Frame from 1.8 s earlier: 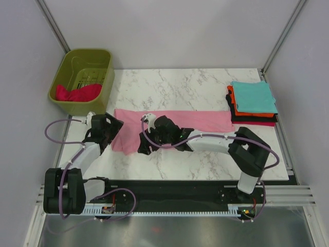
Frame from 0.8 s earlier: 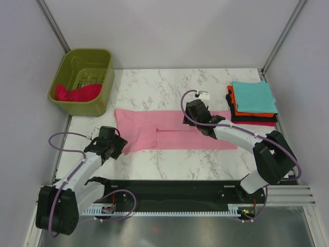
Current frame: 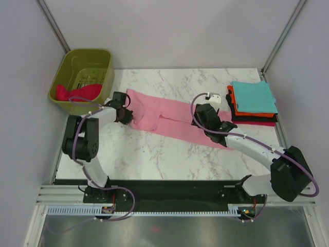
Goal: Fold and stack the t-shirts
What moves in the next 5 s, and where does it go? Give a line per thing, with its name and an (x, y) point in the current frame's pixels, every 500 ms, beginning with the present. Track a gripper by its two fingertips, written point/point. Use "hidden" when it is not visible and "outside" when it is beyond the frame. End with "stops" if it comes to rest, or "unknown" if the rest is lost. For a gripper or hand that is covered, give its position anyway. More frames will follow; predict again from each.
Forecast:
pink t-shirt: (178, 119) (181, 108) (181, 103) (181, 101) (176, 107) (170, 112) (164, 117) (159, 122) stops
robot's left gripper: (131, 119)/(131, 119) (137, 97)/(137, 97) (139, 84)/(139, 84) (141, 79)/(141, 79) (142, 77)/(142, 77) (149, 81)/(149, 81) (150, 79)/(150, 79) (147, 81)/(153, 73) (137, 75)/(146, 66) (131, 105)/(140, 95) (128, 136)/(139, 126)
robot's right gripper: (195, 117)/(205, 119) (201, 122)/(211, 123) (202, 130)/(213, 131) (200, 134)/(208, 135) (192, 139)/(192, 139) (141, 178)/(148, 174) (164, 139)/(178, 136) (177, 124)/(187, 125) (172, 107)/(180, 109) (177, 96)/(177, 96) (177, 100)/(185, 104)

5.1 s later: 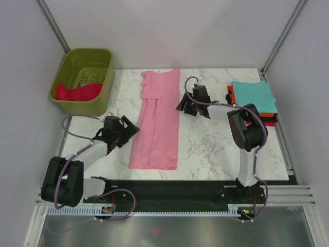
pink t-shirt: (158, 122) (158, 122) (161, 123) (162, 123) (162, 123) (162, 123) (162, 117) (162, 108) (162, 104) stops
robot's left gripper: (128, 139)/(138, 129) (130, 145)/(139, 137) (130, 156)/(138, 149) (138, 164)/(145, 161) (142, 170)/(142, 170) (142, 169)/(142, 169) (146, 151)/(146, 151) (140, 125)/(140, 125) (144, 103)/(144, 103) (138, 109)/(149, 100) (144, 135)/(155, 129)
robot's right gripper: (177, 109)/(185, 112) (169, 151)/(177, 152) (179, 164)/(179, 164) (185, 163)/(186, 163) (183, 163)/(185, 163) (184, 167)/(184, 167) (180, 148)/(180, 148) (180, 116)/(180, 116) (181, 103)/(181, 103) (178, 102)/(190, 105) (186, 123)/(194, 126)

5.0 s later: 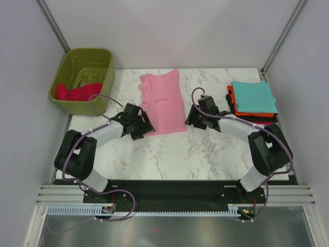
pink t-shirt: (162, 103) (162, 103) (162, 103) (162, 103) (165, 113) (168, 121) (169, 115) (171, 114) (170, 110) stops
robot's left gripper: (143, 136)/(154, 130) (142, 136)/(151, 131) (142, 136)/(147, 133) (145, 133)/(145, 133) (146, 139)/(146, 139) (147, 149)/(147, 149) (148, 134)/(148, 134) (146, 117)/(146, 117) (142, 99)/(146, 94) (138, 105)/(147, 95) (144, 117)/(155, 109)
robot's right gripper: (185, 123)/(194, 126) (183, 127)/(189, 129) (185, 128)/(186, 128) (185, 129)/(185, 129) (188, 132)/(188, 132) (195, 135)/(195, 135) (195, 118)/(195, 118) (195, 102)/(195, 102) (181, 83)/(185, 85) (181, 94)/(192, 97) (188, 112)/(193, 114)

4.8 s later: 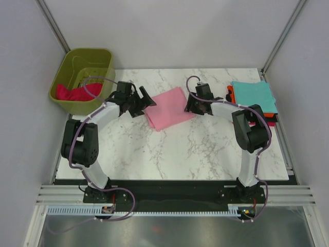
pink t-shirt: (168, 109) (173, 115) (173, 115) (173, 114) (175, 114) (184, 117) (207, 114) (239, 111) (248, 106) (252, 102) (254, 97)
robot's left gripper: (144, 112)/(155, 104) (143, 117)/(154, 110) (148, 110)/(158, 105) (151, 106)/(159, 101) (155, 104)/(156, 103) (160, 106)/(160, 106) (186, 109)/(186, 109) (227, 106)/(227, 106) (240, 97)/(240, 97) (247, 89)/(247, 89) (245, 85)/(245, 85)
robot's right gripper: (186, 110)/(194, 112) (189, 123)/(201, 125) (189, 108)/(200, 111) (189, 100)/(196, 102) (189, 101)/(189, 101) (192, 103)/(192, 103) (216, 93)/(216, 93) (263, 87)/(263, 87) (278, 95)/(278, 95) (286, 89)/(286, 89) (284, 83)/(284, 83)

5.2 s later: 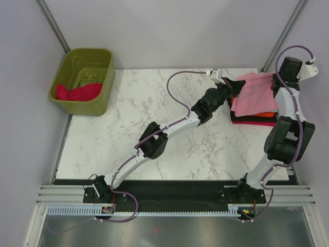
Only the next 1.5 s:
robot's left gripper: (244, 81)/(244, 81) (217, 71)/(229, 69) (191, 68)/(205, 64) (165, 92)/(179, 88)
robot's right gripper: (282, 78)/(282, 78) (272, 71)/(279, 85) (255, 57)/(265, 67) (231, 76)/(245, 82)

